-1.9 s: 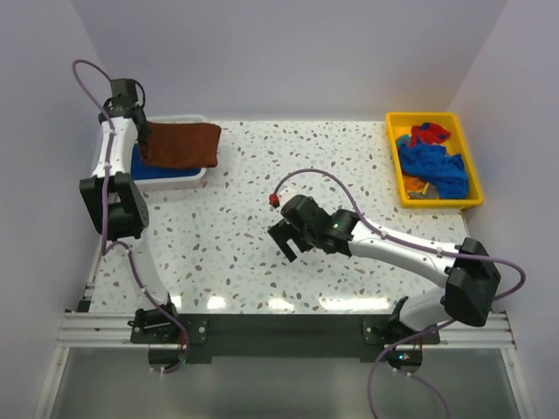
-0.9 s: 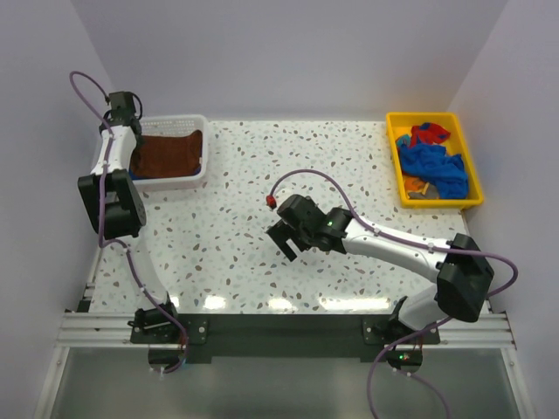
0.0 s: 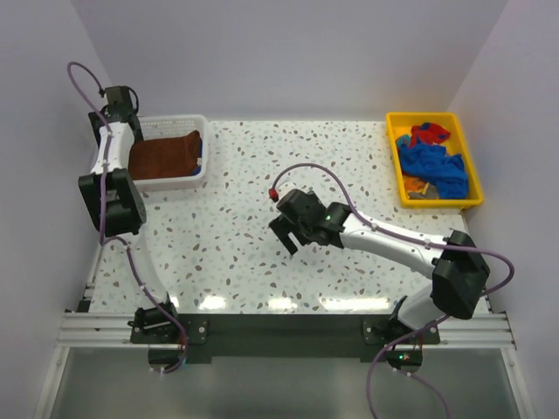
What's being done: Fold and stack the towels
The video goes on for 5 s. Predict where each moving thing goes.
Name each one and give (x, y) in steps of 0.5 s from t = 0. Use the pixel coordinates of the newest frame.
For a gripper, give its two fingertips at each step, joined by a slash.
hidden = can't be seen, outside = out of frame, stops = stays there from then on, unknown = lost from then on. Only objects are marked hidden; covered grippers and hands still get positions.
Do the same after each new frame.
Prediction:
blue towel: (434, 168) (434, 168) (434, 168) (434, 168) (434, 168) (434, 168) (421, 175) (391, 192) (351, 226) (339, 238) (332, 244)
robot's left gripper: (103, 146)/(128, 141) (162, 136)/(172, 134) (190, 160)/(196, 159) (173, 149)/(195, 147) (170, 187)/(200, 181) (173, 211)/(203, 206) (166, 207)/(197, 202) (162, 203)/(193, 198) (183, 197)/(211, 198) (198, 204)/(223, 208) (200, 208)/(225, 213)
robot's right gripper: (291, 241)/(315, 222) (310, 216)/(339, 204) (317, 220)/(346, 210) (340, 185)/(371, 182) (411, 159)/(437, 169) (428, 168)/(429, 169) (436, 140)/(436, 140) (369, 111)/(369, 111) (276, 286)/(278, 283) (316, 219)/(328, 216) (321, 220)/(325, 219)

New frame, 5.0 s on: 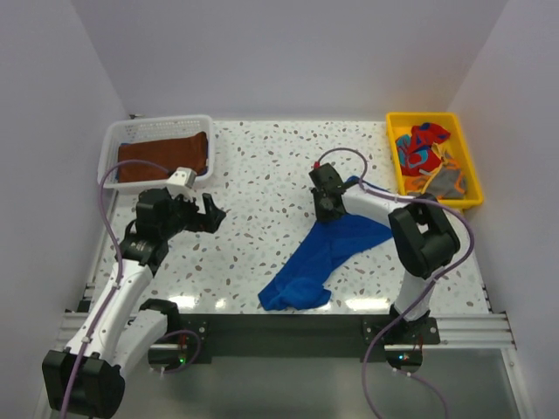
blue towel: (331, 244) (299, 247) (271, 249) (271, 249) (277, 248) (280, 246) (280, 246) (281, 246) (282, 245) (281, 217) (276, 170)
robot's left gripper: (200, 208)/(225, 213) (196, 206)/(222, 211) (199, 208)/(225, 206) (199, 217)/(224, 214) (206, 216)/(228, 214) (218, 205)/(235, 203) (222, 206)/(236, 205) (223, 204)/(237, 203) (228, 202)/(239, 202) (239, 200)/(239, 200) (241, 126)/(241, 126)
robot's right gripper: (319, 220)/(324, 219) (253, 264)/(261, 258) (284, 193)/(292, 189) (292, 200)/(296, 198) (314, 210)/(319, 209) (315, 196)/(321, 195) (308, 181)/(315, 179) (311, 180)/(311, 180) (318, 181)/(318, 181) (322, 183)/(322, 183) (321, 129)/(321, 129)

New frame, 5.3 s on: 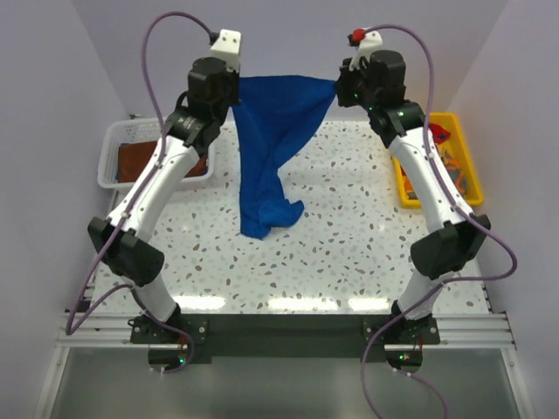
blue towel: (274, 144) (274, 111) (288, 130) (293, 145) (290, 157) (286, 170) (286, 178) (287, 174) (288, 165) (288, 160) (287, 173)
robot's left gripper: (230, 79)/(230, 79) (191, 55)/(191, 55) (175, 39)/(175, 39) (227, 12)/(227, 12) (233, 79)/(233, 79) (235, 102)/(235, 102) (236, 124)/(236, 124) (238, 120)/(238, 120) (235, 90)/(235, 90) (237, 86)/(237, 86) (235, 119)/(235, 119)
robot's right gripper: (335, 85)/(335, 85) (376, 61)/(376, 61) (422, 46)/(422, 46) (378, 15)/(378, 15) (335, 75)/(335, 75) (329, 107)/(329, 107) (334, 120)/(334, 120) (344, 122)/(344, 122) (345, 91)/(345, 91) (345, 79)/(345, 79) (346, 111)/(346, 111)

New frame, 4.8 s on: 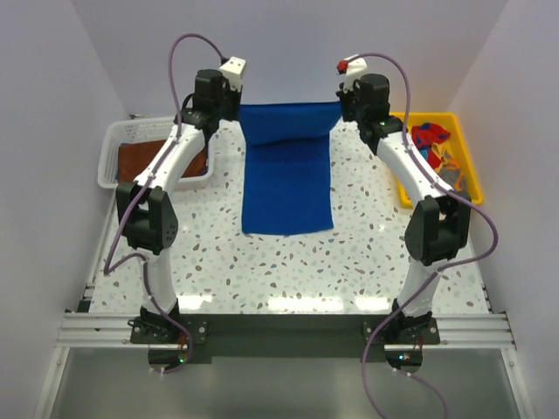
blue towel: (287, 168) (287, 184) (287, 190) (287, 190) (287, 190) (287, 190) (287, 191) (287, 191) (288, 192) stops
robot's left gripper: (237, 105)/(237, 105) (236, 164)/(236, 164) (239, 176)/(239, 176) (236, 139)/(236, 139) (237, 199)/(237, 199) (235, 170)/(235, 170) (234, 185)/(234, 185) (238, 215)/(238, 215) (236, 200)/(236, 200) (239, 224)/(239, 224) (234, 229)/(239, 231)
robot's right gripper: (345, 102)/(345, 102) (343, 163)/(343, 163) (339, 185)/(339, 185) (344, 154)/(344, 154) (341, 197)/(341, 197) (340, 183)/(340, 183) (341, 195)/(341, 195) (340, 216)/(340, 216) (342, 198)/(342, 198) (343, 217)/(343, 217) (341, 222)/(346, 223)

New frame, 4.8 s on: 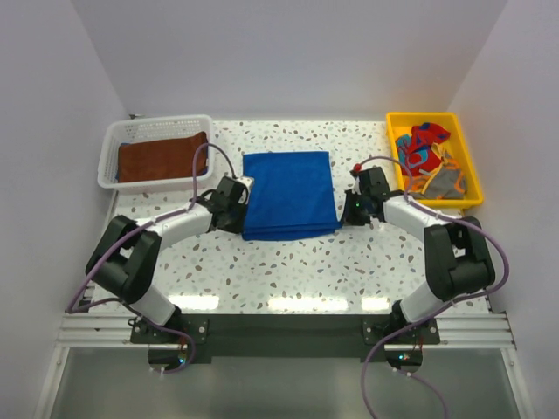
robot's left gripper: (240, 228)/(240, 228) (226, 223)/(246, 227) (215, 218)/(242, 222) (205, 219)/(234, 222) (205, 220)/(234, 223) (210, 230)/(238, 231) (222, 239)/(242, 237) (232, 235)/(246, 234) (232, 238)/(244, 236) (233, 238)/(245, 236) (238, 239)/(242, 239)
robot's right gripper: (341, 223)/(341, 223) (337, 218)/(345, 218) (301, 205)/(310, 202) (299, 218)/(305, 215) (308, 231)/(312, 229) (316, 255)/(324, 253) (331, 226)/(343, 228) (330, 236)/(339, 239) (327, 235)/(334, 237) (331, 239)/(331, 239) (331, 240)/(331, 240)

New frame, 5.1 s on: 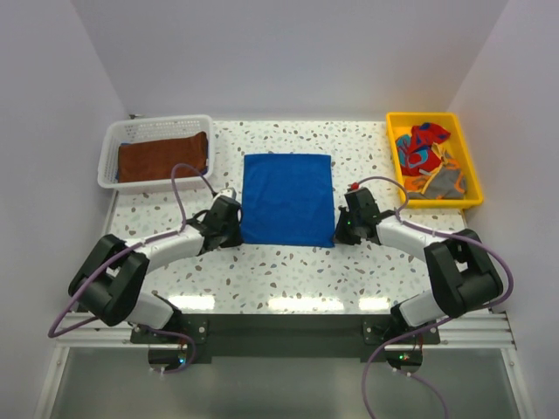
robot's left gripper: (239, 239)/(241, 239) (241, 234)/(247, 233) (244, 235)/(249, 234) (246, 227)/(246, 227) (247, 193)/(247, 193) (249, 158)/(249, 158) (247, 163)/(259, 162) (220, 168)/(247, 168) (192, 201)/(220, 202) stops
robot's right gripper: (332, 240)/(332, 240) (332, 241)/(332, 241) (333, 241)/(333, 241) (334, 237)/(334, 237) (333, 195)/(333, 195) (333, 169)/(333, 169) (323, 162)/(333, 164) (311, 205)/(316, 204) (313, 212)/(318, 211) (319, 222)/(322, 221) (330, 238)/(333, 236)

